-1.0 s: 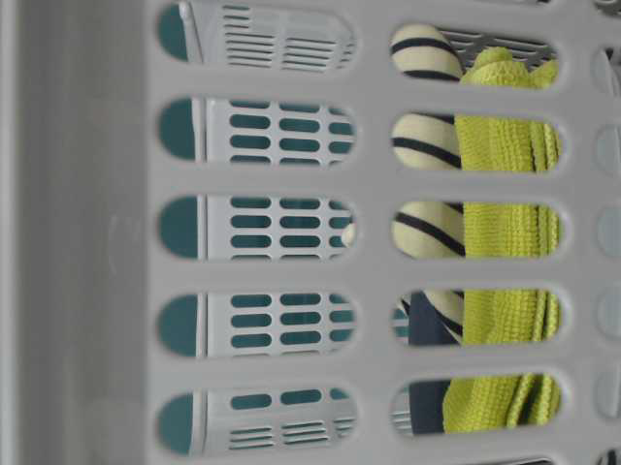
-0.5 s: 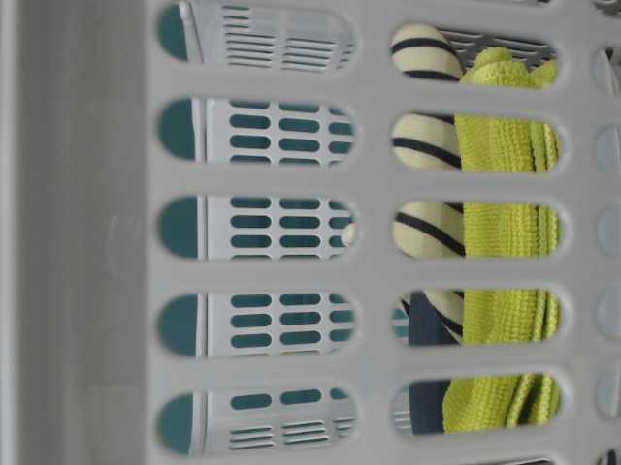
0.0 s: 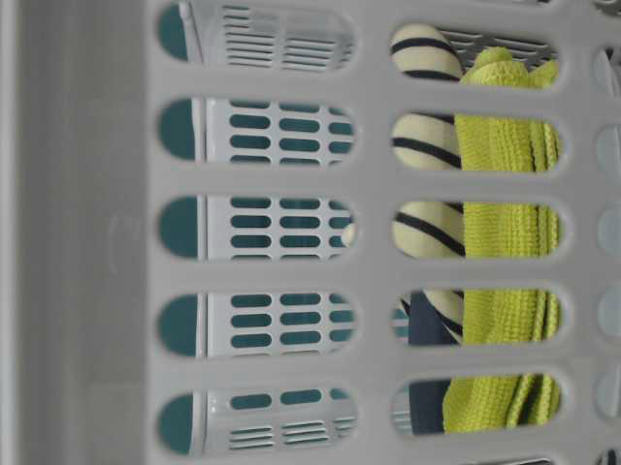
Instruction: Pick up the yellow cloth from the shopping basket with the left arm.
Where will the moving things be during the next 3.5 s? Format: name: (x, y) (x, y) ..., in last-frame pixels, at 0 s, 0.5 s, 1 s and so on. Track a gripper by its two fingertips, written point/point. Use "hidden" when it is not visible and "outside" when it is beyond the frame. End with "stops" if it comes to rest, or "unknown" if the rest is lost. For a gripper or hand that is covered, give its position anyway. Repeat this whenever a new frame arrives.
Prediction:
yellow cloth: (506, 242) (506, 242) (506, 242) (477, 250) (425, 265) (374, 279) hidden hidden
black robot gripper: outside outside (446, 232)/(437, 260) (433, 239)/(425, 265) (408, 250)/(404, 275) (384, 261)/(383, 284) outside outside

